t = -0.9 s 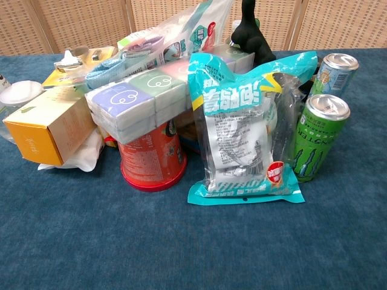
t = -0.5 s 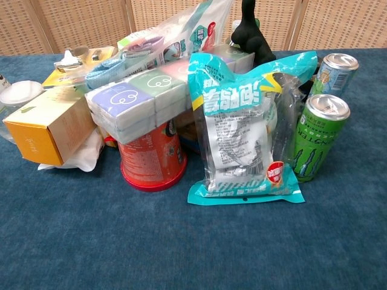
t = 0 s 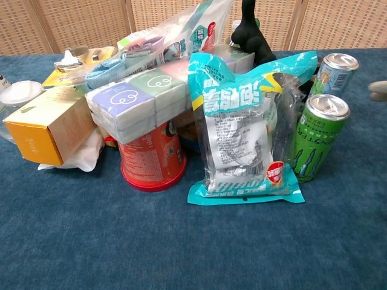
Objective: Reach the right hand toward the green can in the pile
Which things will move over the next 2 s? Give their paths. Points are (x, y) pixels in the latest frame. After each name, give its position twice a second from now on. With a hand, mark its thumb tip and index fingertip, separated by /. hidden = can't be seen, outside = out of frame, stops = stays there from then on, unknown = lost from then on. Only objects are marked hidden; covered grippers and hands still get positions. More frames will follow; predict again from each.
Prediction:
green Monster can: (318, 138) (317, 138) (319, 139) (324, 142) (330, 137)
right robot hand: (386, 172)/(369, 87) (324, 167)/(318, 83) (308, 156)/(313, 79) (302, 143)/(319, 86) (308, 135)/(331, 98)

